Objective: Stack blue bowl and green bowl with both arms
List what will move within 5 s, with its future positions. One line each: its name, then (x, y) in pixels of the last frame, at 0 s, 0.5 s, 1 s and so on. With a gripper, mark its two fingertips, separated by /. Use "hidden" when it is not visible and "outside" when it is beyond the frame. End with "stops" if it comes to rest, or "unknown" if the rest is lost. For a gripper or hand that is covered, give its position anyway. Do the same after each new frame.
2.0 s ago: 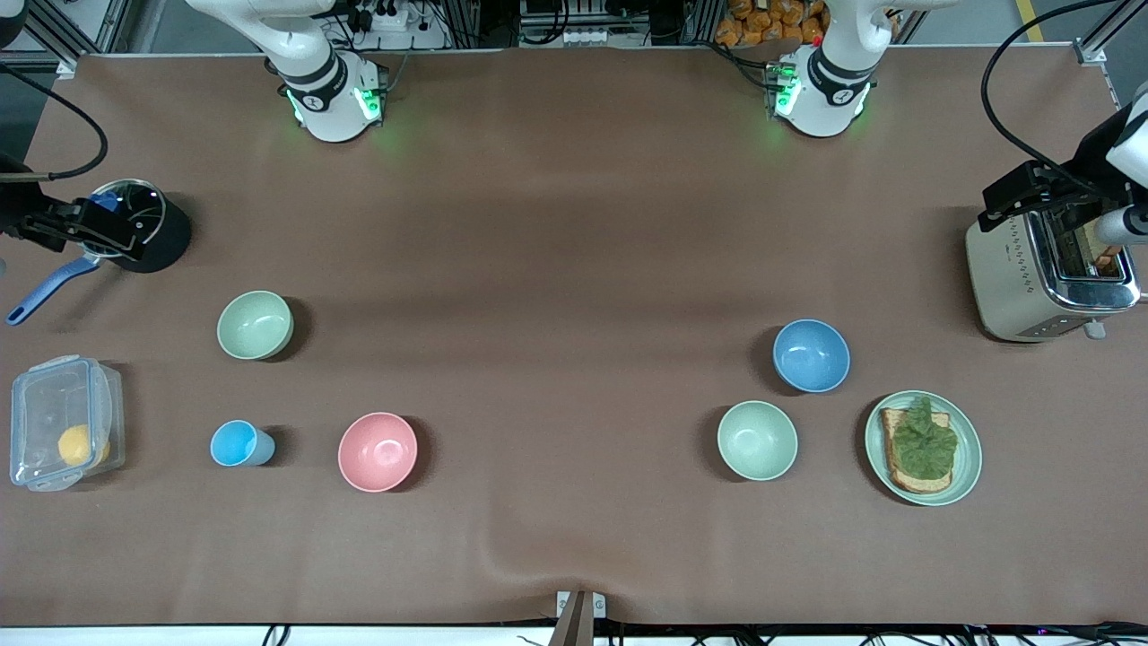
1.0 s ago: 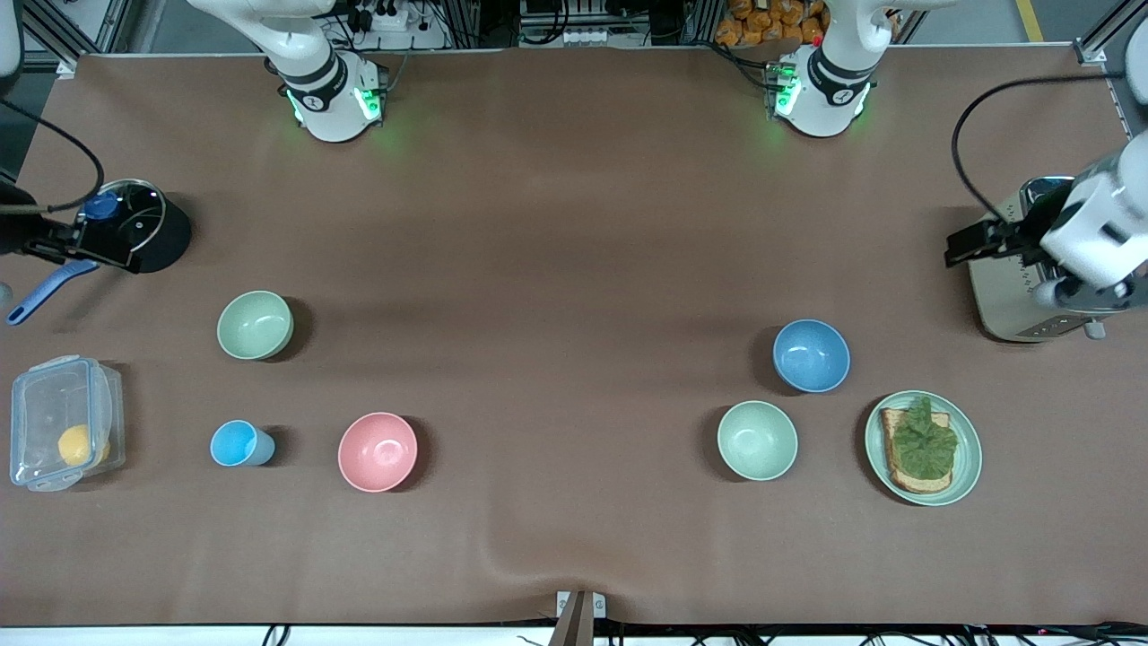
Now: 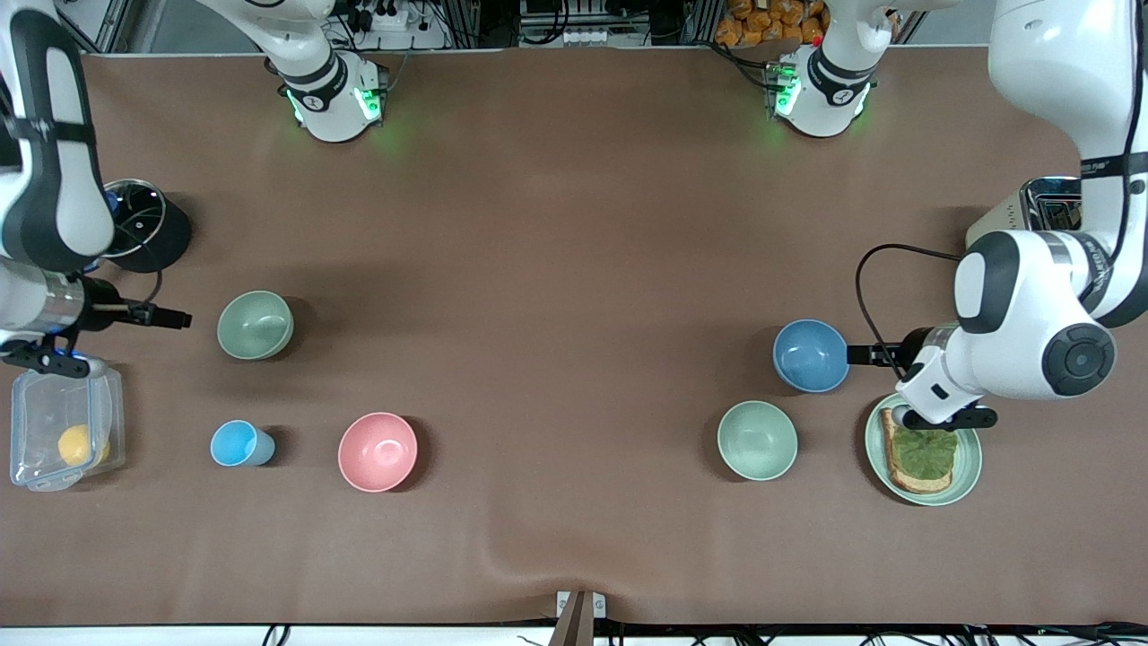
green bowl: (255, 325) (255, 325) (255, 325) (256, 325) (276, 330) (336, 335) (414, 331) (490, 317) (545, 304) (573, 296) (577, 295)
blue bowl: (811, 355) (811, 355) (811, 355) (811, 355) (807, 356) (809, 363) (805, 341) (792, 309) (789, 287) stops
robot's left gripper: (852, 355)/(906, 353) (830, 337)/(879, 335) (824, 349)/(872, 347) (809, 355)/(854, 353) (819, 358)/(834, 357) (829, 362)/(834, 362) (839, 342)/(843, 341) (814, 306)/(818, 306) (812, 283)/(816, 283) stops
robot's right gripper: (136, 310)/(186, 320) (181, 318)/(222, 328) (214, 318)/(239, 324) (229, 319)/(231, 319) (239, 321)/(241, 322) (305, 323)/(307, 324) (383, 317)/(385, 319) (467, 296)/(469, 297) (519, 284)/(520, 285) (550, 276)/(552, 277) (554, 277)/(556, 278)

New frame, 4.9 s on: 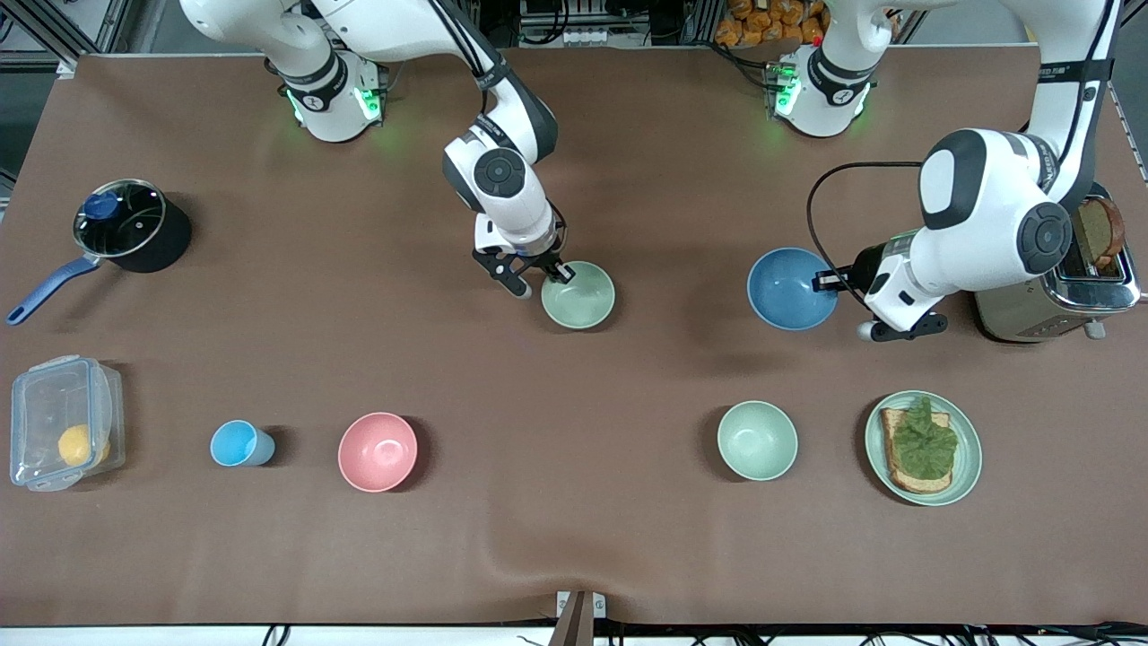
blue bowl: (791, 289) (765, 293) (722, 299) (650, 304) (604, 302) (583, 297) stops
robot's left gripper: (814, 287)/(817, 286) (811, 290)/(815, 289) (745, 297)/(749, 297) (678, 301)/(682, 301) (624, 297)/(628, 296) (606, 292)/(610, 292) (601, 288)/(604, 287) (585, 289)/(617, 283) (597, 291)/(644, 285) (705, 302)/(758, 290) (844, 327)/(898, 309)
robot's right gripper: (554, 277)/(556, 278) (545, 276)/(557, 288) (515, 265)/(544, 302) (478, 292)/(500, 334) (492, 300)/(510, 343) (507, 308)/(521, 350) (515, 303)/(528, 345) (515, 304)/(528, 346) (495, 290)/(515, 330) (426, 271)/(453, 312) (359, 253)/(395, 293)

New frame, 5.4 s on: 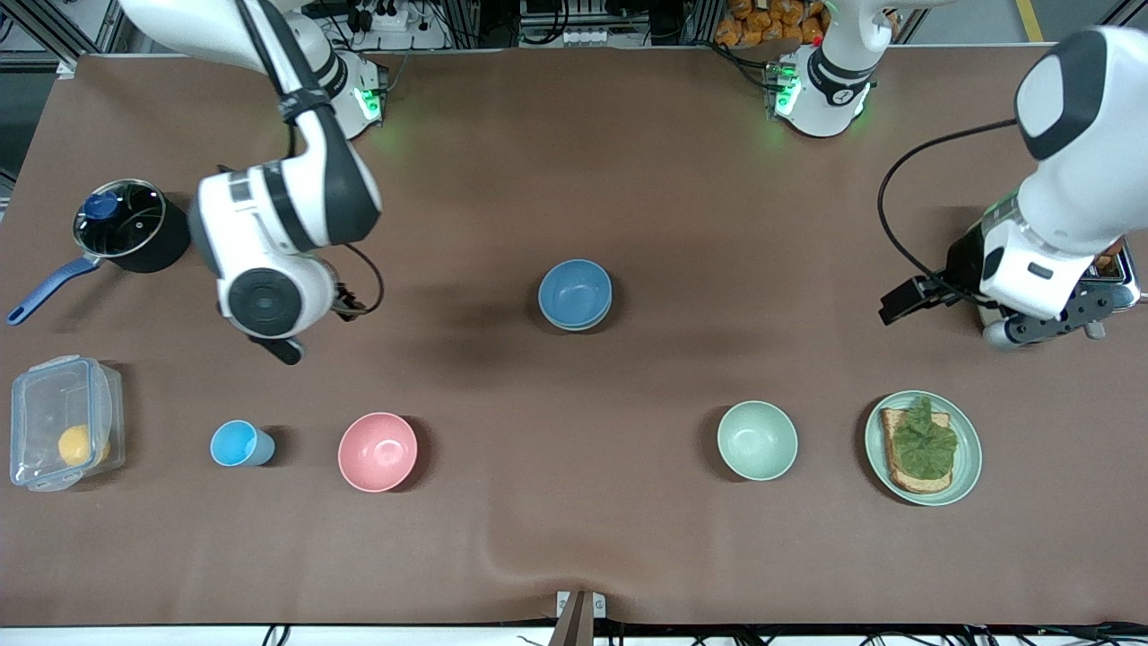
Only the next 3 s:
robot's left gripper: (885, 318)/(941, 300) (892, 260)/(960, 250) (912, 255)/(981, 249) (981, 223)/(1056, 217) (991, 216)/(1065, 209) (985, 215)/(1059, 210) (975, 214)/(1050, 211)
robot's right gripper: (301, 258)/(346, 295) (181, 270)/(239, 299) (121, 251)/(187, 274) (30, 194)/(114, 204) outside/(62, 200) outside/(71, 210) outside/(71, 211)

